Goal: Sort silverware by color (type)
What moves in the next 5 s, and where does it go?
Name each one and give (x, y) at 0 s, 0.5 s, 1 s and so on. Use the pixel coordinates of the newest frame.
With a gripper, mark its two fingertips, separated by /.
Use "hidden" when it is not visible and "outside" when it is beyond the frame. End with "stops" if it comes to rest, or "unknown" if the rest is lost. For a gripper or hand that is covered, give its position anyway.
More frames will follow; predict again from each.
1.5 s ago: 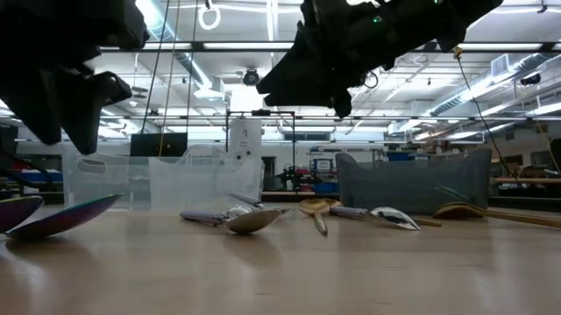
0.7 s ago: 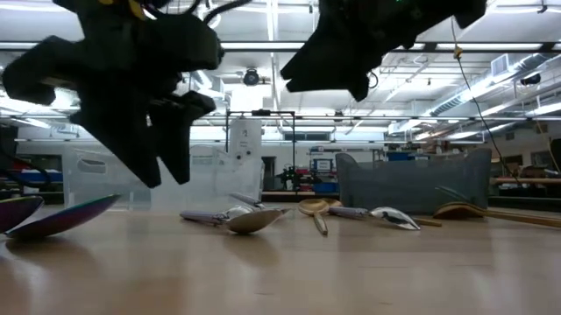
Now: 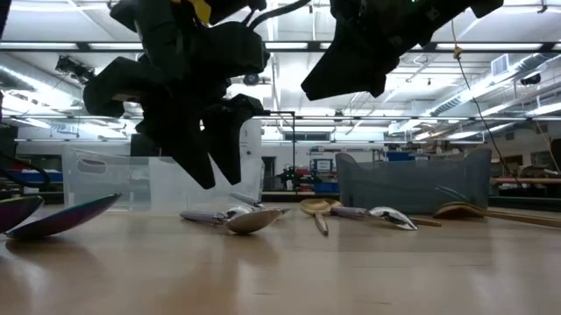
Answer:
metal spoon with lavender handle: (231, 220) (224, 220) (217, 220) (213, 220) (211, 220) (208, 206) (205, 172) (193, 124) (164, 92) (148, 117) (151, 143)
metal spoon with lavender handle: (246, 213) (242, 213) (237, 213) (232, 213) (228, 213) stops
clear plastic bin: (148, 179) (148, 179) (148, 179) (145, 179) (141, 179) (138, 179) (134, 179) stops
robot's left gripper: (237, 183)/(213, 188) (236, 207)/(206, 212) (207, 220)/(184, 224) (194, 224)/(167, 230) (177, 227)/(167, 228) (170, 215)/(160, 216) (195, 181)/(186, 182) (168, 120)/(160, 120) (143, 94)/(136, 95) (130, 111)/(123, 113) (136, 141)/(130, 143)
robot's right gripper: (303, 90)/(308, 98) (307, 97)/(312, 105) (305, 95)/(311, 103) (304, 94)/(310, 102) (303, 91)/(308, 100) (303, 91)/(308, 100) (303, 92)/(309, 101) (300, 91)/(305, 97) (294, 90)/(299, 96) (295, 86)/(300, 94) (297, 78)/(302, 88)

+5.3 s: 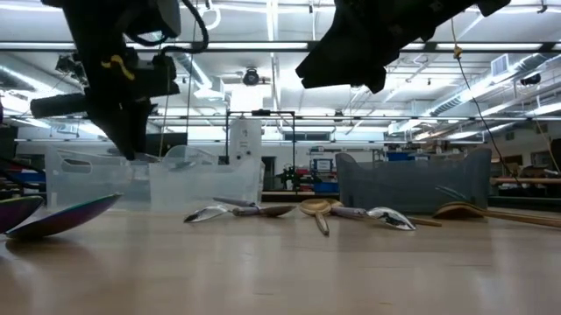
metal spoon with lavender handle: (153, 159) (155, 177) (155, 201) (155, 201) (155, 201) (155, 201) (155, 201) (155, 201) (154, 201) (150, 201) (146, 201)
robot's left gripper: (140, 157)/(134, 159) (141, 170)/(131, 174) (155, 152)/(139, 160) (178, 112)/(166, 117) (205, 66)/(191, 69) (232, 51)/(218, 54) (255, 82)/(245, 86) (266, 150)/(256, 156) (261, 173)/(252, 177) (246, 206)/(235, 211) (245, 211)/(235, 215)
robot's right gripper: (299, 75)/(304, 86) (299, 75)/(304, 85) (297, 81)/(302, 89) (290, 88)/(295, 94) (286, 85)/(290, 92) (300, 93)/(306, 101) (317, 94)/(324, 105) (339, 103)/(346, 114) (344, 98)/(351, 109) stops

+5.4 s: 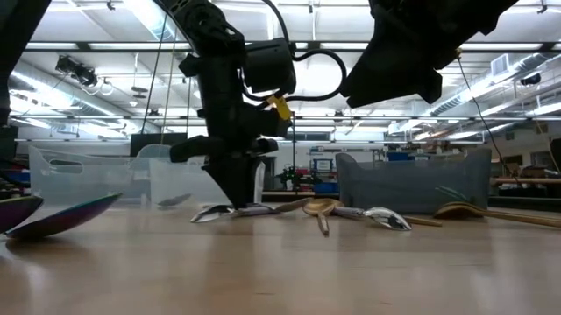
metal spoon with lavender handle: (259, 207) (259, 206) (264, 206) (261, 207) (259, 207) (258, 207) (255, 194) (236, 135) (199, 105) (157, 130) (131, 162)
robot's left gripper: (248, 212)/(244, 213) (248, 210)/(244, 212) (260, 144)/(260, 144) (259, 156)/(255, 158) (257, 200)/(247, 205) (240, 216)/(235, 218) (237, 208)/(233, 210) (233, 126)/(230, 126) (191, 111)/(188, 111) (153, 131)/(151, 131) (129, 164)/(127, 166)
robot's right gripper: (341, 95)/(348, 106) (329, 100)/(337, 108) (326, 71)/(334, 76) (330, 55)/(337, 61) (317, 67)/(324, 74) (314, 69)/(321, 78) (319, 54)/(326, 62) (321, 52)/(329, 57) (312, 72)/(319, 77) (298, 77)/(306, 83) (296, 77)/(303, 84)

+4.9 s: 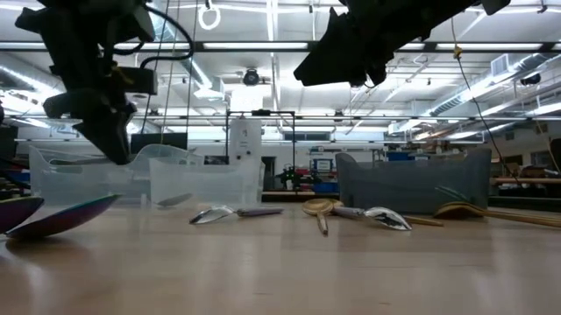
metal spoon with lavender handle: (131, 162) (125, 170) (127, 187) (128, 200) stops
long wooden spoon: (503, 214) (503, 214) (503, 214) (503, 214) (503, 214) (503, 214) (503, 214) (503, 214) (503, 214) (503, 214) (517, 213)
long wooden spoon: (501, 217) (501, 217) (501, 217) (501, 217) (501, 217) (501, 217) (501, 217) (501, 217) (501, 217) (501, 217) (515, 216)
robot's left gripper: (128, 164)/(126, 166) (121, 167)/(121, 168) (145, 147)/(144, 146) (180, 136)/(176, 138) (218, 152)/(213, 157) (238, 174)/(233, 181) (237, 170)/(217, 183) (235, 97)/(226, 99) (239, 96)/(234, 95) (257, 89)/(255, 87) (256, 91)/(253, 90)
robot's right gripper: (297, 77)/(304, 83) (294, 73)/(301, 81) (293, 73)/(299, 81) (295, 75)/(301, 84) (297, 94)/(304, 102) (311, 104)/(318, 109) (322, 107)/(327, 113) (356, 111)/(352, 117) (443, 147)/(421, 156) (517, 216)/(499, 213) (549, 212)/(534, 207)

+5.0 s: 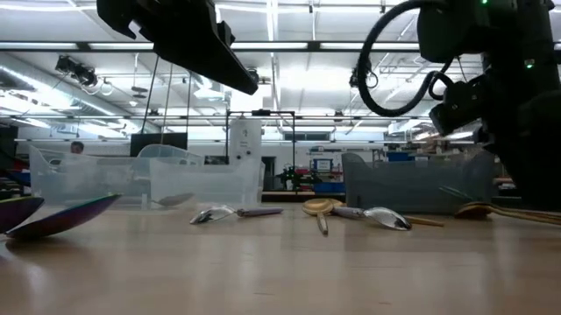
dark grey plastic bin: (419, 184) (428, 176) (427, 179) (424, 185) stops
long wooden spoon: (517, 213) (520, 213) (517, 212) (514, 208) (503, 189) (451, 147) (351, 112) (281, 72) (231, 60) (220, 84) (218, 108)
robot's left gripper: (256, 91)/(253, 90) (254, 93)/(252, 91) (253, 94)/(251, 93) (253, 94)/(250, 93) (243, 97)/(239, 96) (223, 93)/(219, 91) (211, 92)/(206, 90) (201, 108)/(199, 103) (201, 109)/(200, 102) (170, 101)/(167, 93) (186, 109)/(186, 104)
robot's right gripper: (549, 212)/(534, 207) outside/(549, 227) (558, 229)/(554, 227) (537, 221)/(535, 220) (525, 197)/(522, 197) (482, 160)/(480, 160) (341, 111)/(340, 112) (276, 71)/(276, 72) (236, 60)/(236, 61) (204, 82)/(205, 82) (219, 101)/(218, 102)

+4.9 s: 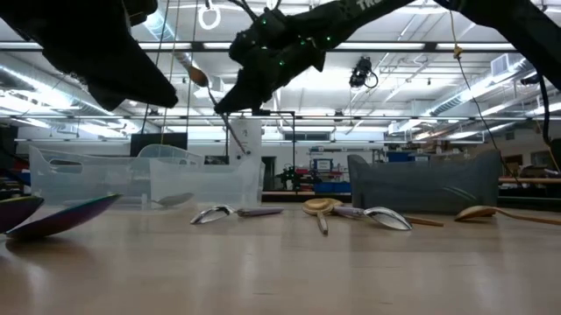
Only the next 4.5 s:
long wooden spoon: (218, 108) (218, 106) (221, 109) (227, 102) (235, 87) (232, 68) (230, 64) (229, 65) (223, 76) (217, 100)
robot's left gripper: (178, 103)/(176, 96) (189, 135)/(191, 135) (168, 116)/(169, 117) (201, 95)/(201, 102) (215, 74)/(211, 91) (224, 59)/(219, 76) (228, 59)/(224, 71) (228, 70)/(227, 72) (224, 80)/(223, 82) (214, 110)/(213, 112)
robot's right gripper: (216, 104)/(216, 105) (221, 102)/(221, 103) (218, 111)/(219, 111) (230, 101)/(231, 102) (241, 87)/(242, 89) (229, 63)/(230, 66) (221, 54)/(222, 58) (219, 54)/(221, 63) (229, 50)/(234, 76) (256, 97)/(265, 113)

